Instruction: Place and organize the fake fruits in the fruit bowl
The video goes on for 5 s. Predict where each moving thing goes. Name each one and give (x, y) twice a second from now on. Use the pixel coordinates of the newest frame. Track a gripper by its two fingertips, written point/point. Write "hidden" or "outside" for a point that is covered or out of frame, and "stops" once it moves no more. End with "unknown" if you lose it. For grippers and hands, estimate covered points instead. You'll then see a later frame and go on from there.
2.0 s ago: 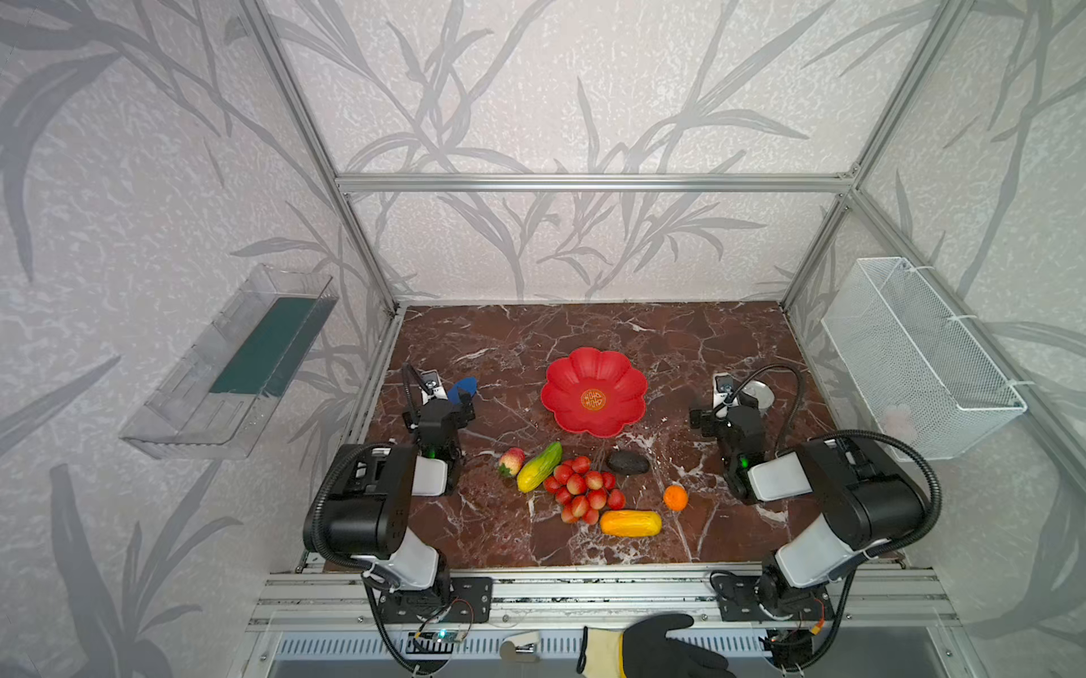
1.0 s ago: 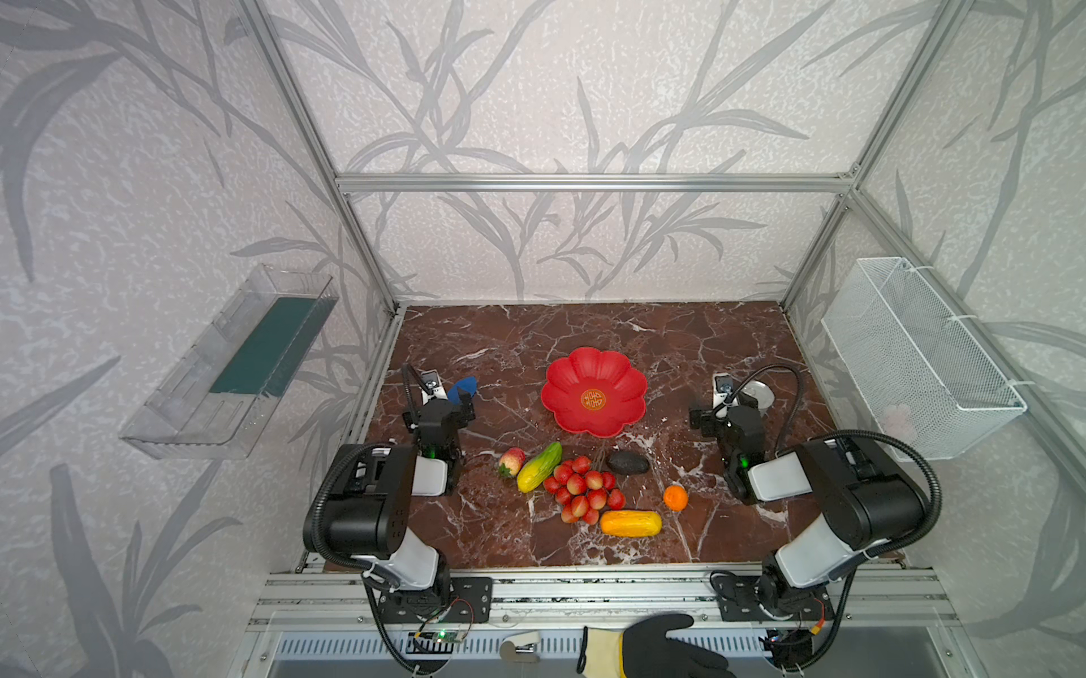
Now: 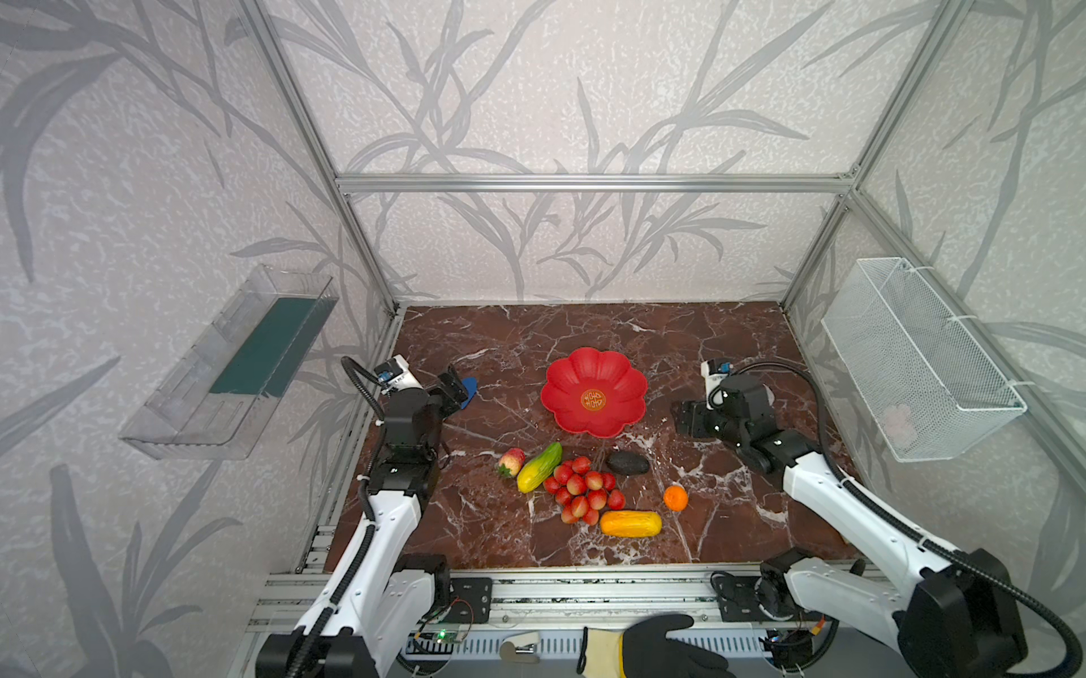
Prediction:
small round orange: (675, 497) (675, 497) hidden hidden hidden hidden (604, 393) stops
robot's left gripper: (418, 384)/(451, 366) (433, 392)/(464, 374) (437, 397)/(467, 378) (450, 401)/(479, 386) (480, 424)/(510, 414) (490, 445)/(520, 439) (496, 465)/(525, 461) (505, 454)/(520, 453) (547, 394)/(562, 395) (578, 396)/(592, 398) (577, 397)/(600, 401)
robot's right gripper: (671, 405)/(704, 404) (658, 487)/(690, 483) (664, 492)/(682, 490) (629, 412)/(643, 408) (593, 391)/(607, 386) (587, 388)/(613, 377) (607, 368)/(642, 358) (618, 375)/(653, 367) (634, 402)/(669, 394) (648, 431)/(684, 423) (642, 446)/(675, 437)

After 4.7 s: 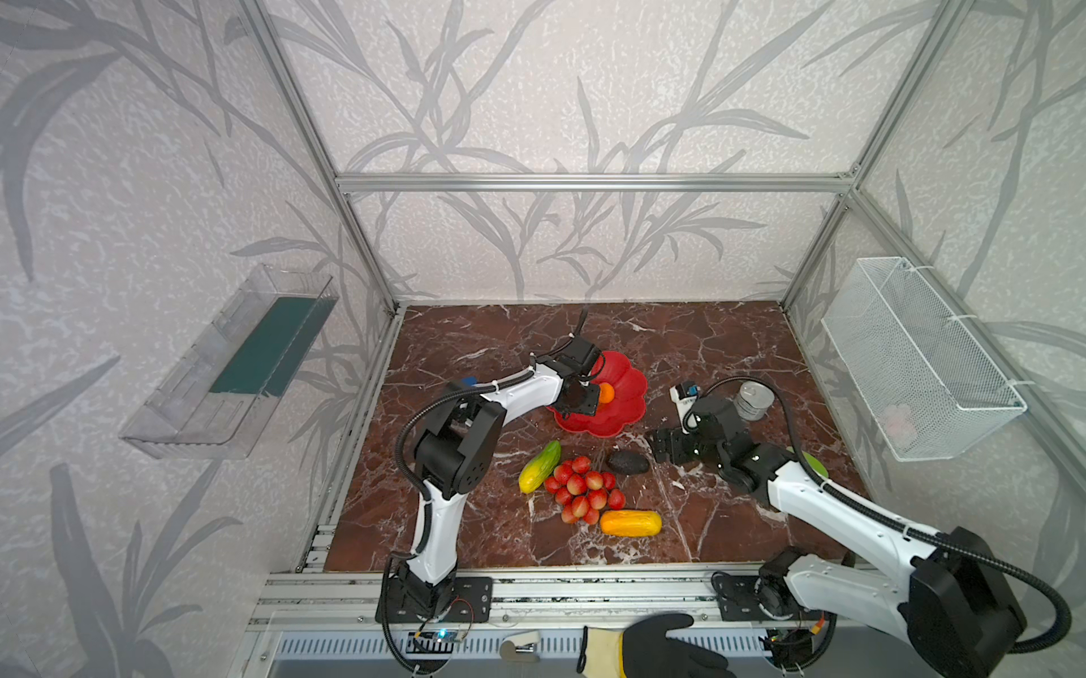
small round orange: (604, 393) (604, 393) (604, 393) (604, 393) (604, 393) (604, 393) (598, 389) (585, 384) (574, 381) stops
dark avocado: (626, 461) (626, 461) (626, 461) (628, 462) (641, 459) (637, 417) (619, 392) (605, 393) (594, 392) stops
green-yellow papaya: (540, 468) (540, 468) (540, 468) (540, 468) (540, 468) (540, 468) (540, 468) (540, 468) (539, 468) (537, 453) (539, 408)
robot's left gripper: (576, 402)/(595, 406) (574, 377)/(599, 382) (507, 373)/(546, 372) (467, 404)/(504, 392) (470, 407)/(506, 395) (486, 412)/(518, 401) (499, 425)/(529, 417) (519, 447)/(546, 443) (526, 460)/(554, 461) (532, 458)/(546, 459) (534, 404)/(548, 405)
robot's right gripper: (647, 435)/(682, 427) (637, 452)/(669, 441) (617, 470)/(646, 451) (609, 466)/(630, 451) (628, 461)/(640, 453) (619, 400)/(632, 394) (614, 376)/(626, 373) (601, 376)/(627, 372) (617, 367)/(649, 362) (626, 377)/(660, 373) (627, 379)/(662, 373)

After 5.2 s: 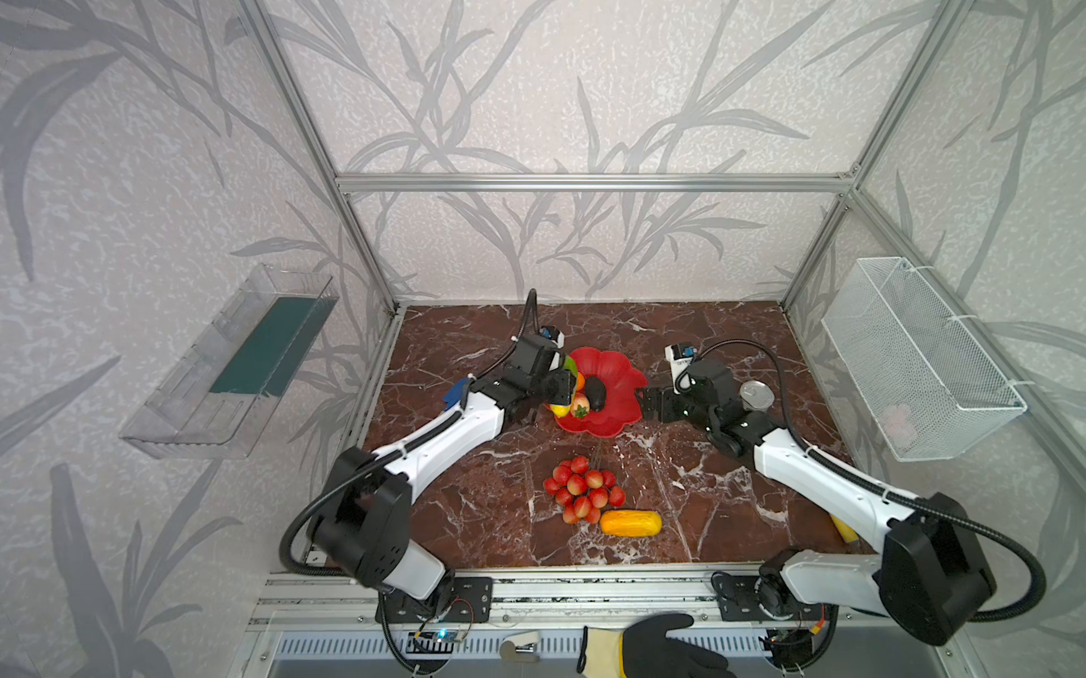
green-yellow papaya: (565, 386) (619, 392) (612, 399) (611, 400) (611, 400) (611, 400) (611, 400) hidden hidden hidden (611, 400)
yellow-orange oblong fruit: (630, 522) (630, 522) (630, 522) (630, 522) (630, 522) (630, 523) (627, 505) (615, 434) (591, 415) stops
robot's left gripper: (562, 380)/(576, 382) (620, 382)/(632, 385) (611, 388)/(632, 392) (581, 335)/(613, 338) (496, 386)/(538, 382) (475, 384)/(518, 375) (471, 385)/(514, 377) (467, 389)/(509, 379) (450, 403)/(494, 392) (454, 406)/(497, 396) (513, 385)/(539, 385)
robot's right gripper: (636, 390)/(673, 384) (660, 417)/(698, 411) (659, 433)/(696, 425) (628, 486)/(656, 460) (625, 530)/(648, 498) (624, 536)/(637, 515) (633, 522)/(641, 508) (621, 447)/(631, 435) (585, 418)/(592, 406) (579, 426)/(589, 403) (604, 391)/(635, 369)

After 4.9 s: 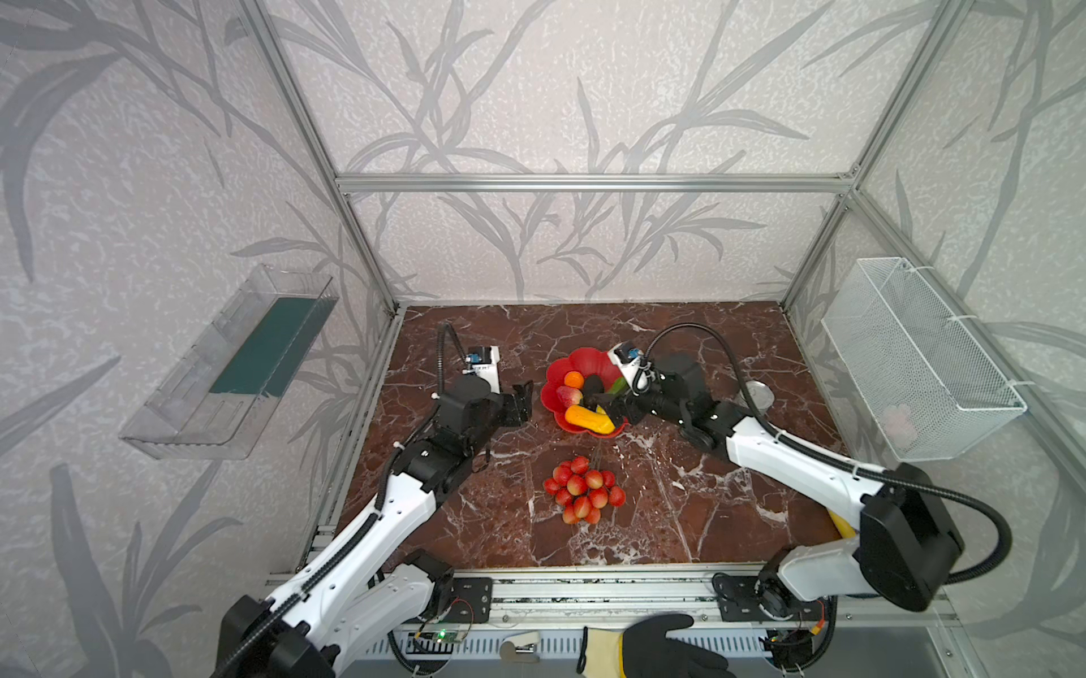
bunch of red lychees: (584, 488) (584, 488) (584, 488) (584, 488) (583, 488) (575, 486) (568, 481) (563, 443) (573, 411) (579, 401) (579, 401)
robot's left gripper: (504, 383)/(533, 383) (563, 409)/(584, 416) (586, 438)/(606, 447) (587, 445)/(607, 455) (594, 449)/(605, 455) (598, 454)/(601, 455) (580, 453)/(582, 454) (563, 405)/(565, 406) (591, 368)/(594, 369) (595, 355)/(618, 365) (501, 324)/(549, 330)
robot's right gripper: (594, 396)/(623, 371) (655, 397)/(689, 397) (658, 394)/(690, 395) (659, 395)/(692, 397) (661, 397)/(694, 399) (662, 397)/(695, 399) (663, 397)/(696, 399) (667, 394)/(700, 397) (675, 391)/(708, 394) stops

